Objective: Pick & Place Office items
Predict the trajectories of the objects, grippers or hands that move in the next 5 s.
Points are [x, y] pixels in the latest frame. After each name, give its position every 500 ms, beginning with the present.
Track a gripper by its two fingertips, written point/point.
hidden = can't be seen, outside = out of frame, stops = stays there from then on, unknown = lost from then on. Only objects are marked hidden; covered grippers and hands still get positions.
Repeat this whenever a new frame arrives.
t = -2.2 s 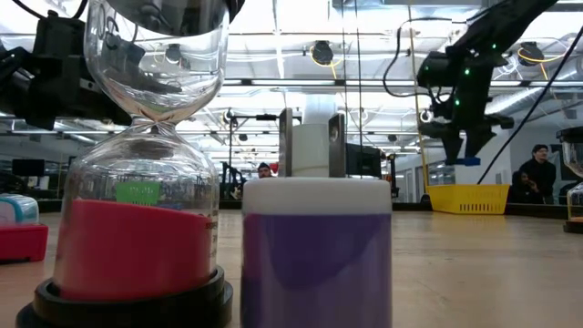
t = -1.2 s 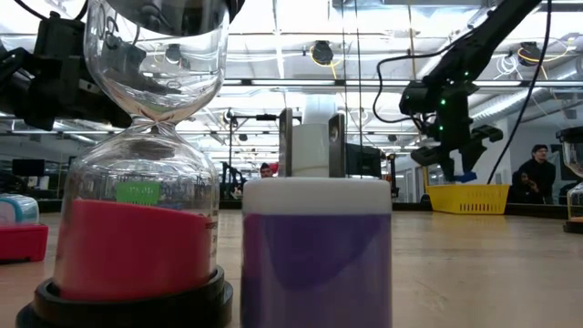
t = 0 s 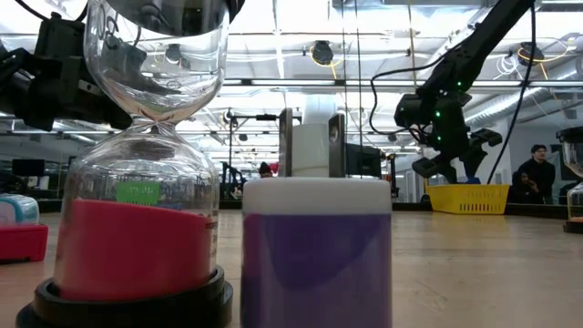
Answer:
white and teal plastic container: [13, 215] [13, 215] [13, 215] [13, 215] [13, 215] [13, 215] [13, 215] [13, 215] [14, 215] [21, 216] [33, 220]
robot's left gripper: [186, 106]/[184, 105] [185, 107]/[184, 106] [186, 107]/[185, 107] [186, 108]/[185, 107] [188, 109]/[187, 108] [212, 114]/[211, 113] [179, 104]/[165, 96] [118, 142]/[46, 120] [78, 170]/outside [60, 208]/outside [91, 213]/outside
robot's right gripper: [459, 186]/[471, 179] [462, 194]/[474, 187] [458, 195]/[477, 184] [449, 161]/[457, 156] [393, 124]/[394, 124] [378, 108]/[378, 108] [377, 106]/[377, 106] [376, 107]/[376, 107] [374, 111]/[374, 111] stops

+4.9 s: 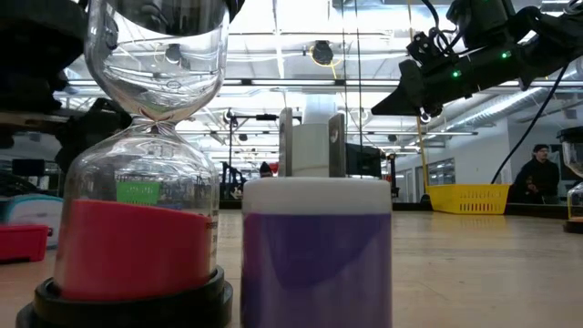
white and teal plastic container: [33, 220] hidden hidden hidden [13, 211] [19, 211] [28, 211] [38, 211] [44, 210] [50, 179] [58, 131]
robot's left gripper: [91, 198]/outside [57, 204]/outside [77, 119]/[66, 117] [82, 115]/[33, 101] [62, 209]/outside [72, 159]/outside [79, 169]/outside [75, 203]/[2, 218] [71, 212]/[10, 224] [71, 205]/[37, 213] outside

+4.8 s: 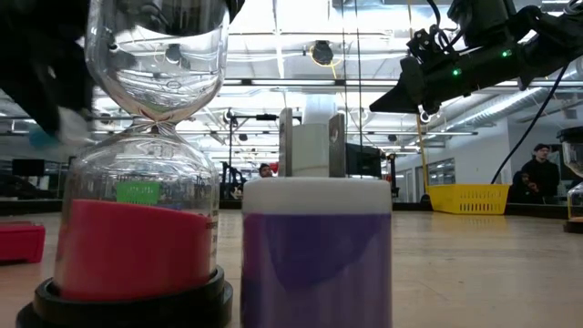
robot's left gripper: [82, 130]/[54, 126] outside outside outside outside outside [170, 84]/[168, 84] [223, 104]/[222, 104] [224, 107]/[224, 106] [226, 99]/[226, 99] [224, 110]/[224, 109]
robot's right gripper: [370, 107]/[370, 107] [370, 107]/[370, 107] [370, 107]/[370, 107] [370, 107]/[370, 107] [370, 107]/[370, 107] [370, 107]/[370, 107] [370, 107]/[370, 107] [379, 102]/[379, 102] [455, 106]/[455, 106] [558, 82]/[560, 86] outside

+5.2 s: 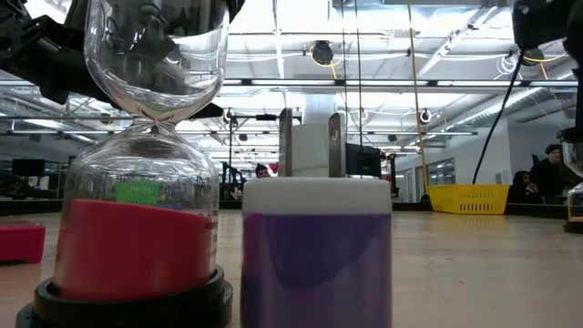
hourglass with yellow sand: [578, 180] [578, 180] [578, 180] [505, 157] [350, 154] [267, 174] [262, 181] stops
robot's left gripper: [224, 110]/[223, 109] [224, 110]/[223, 109] [224, 111]/[223, 110] [225, 104]/[225, 104] [203, 118]/[203, 117] [202, 126]/[202, 126] [202, 128]/[202, 127] [201, 131]/[201, 131] [201, 130]/[201, 130] [233, 129]/[234, 129] [254, 125]/[260, 115]
robot's right gripper: outside outside outside [545, 143]/[544, 146] [328, 149]/[333, 152] [262, 161]/[267, 161] [265, 171]/[270, 170] [260, 177]/[266, 175] [280, 114]/[286, 112] [352, 123]/[353, 124] [370, 113]/[371, 114]

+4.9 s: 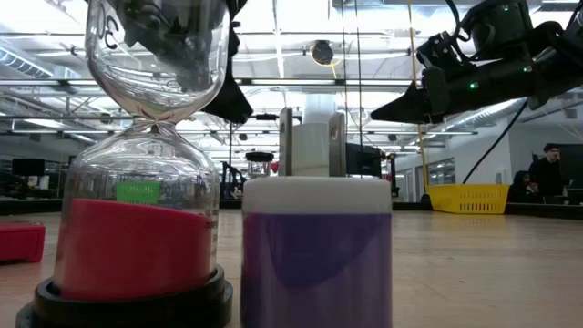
hourglass with yellow sand: [260, 182] [260, 182] [241, 176] [217, 167] [192, 161] [159, 166] [145, 170] stops
robot's left gripper: [249, 121]/[254, 113] [265, 137]/[280, 133] [265, 169]/[278, 170] [265, 169]/[270, 171] [192, 103]/[203, 103] [152, 142]/[167, 145] [144, 161]/[160, 163] [148, 168]/[163, 170] [148, 164]/[163, 166] [150, 166]/[165, 168] [147, 166]/[167, 169]

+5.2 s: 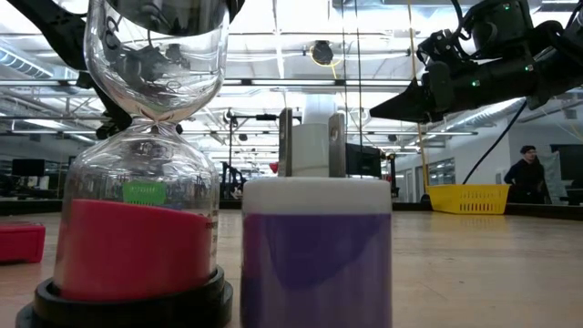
robot's left gripper: [148, 167]/[165, 169] [155, 157]/[171, 159] [134, 135]/[142, 136] [128, 171]/[129, 172] [140, 175]/[140, 175] [147, 182]/[148, 182] [153, 183]/[153, 183] [161, 167]/[161, 167] [218, 132]/[218, 132] [213, 134]/[213, 133] [212, 138]/[212, 138]
robot's right gripper: [370, 111]/[370, 111] [370, 111]/[370, 111] [370, 111]/[370, 111] [370, 112]/[370, 112] [370, 112]/[370, 112] [370, 112]/[370, 112] [370, 112]/[370, 112] [371, 114]/[371, 114] [402, 131]/[402, 131] [494, 161]/[488, 161] outside

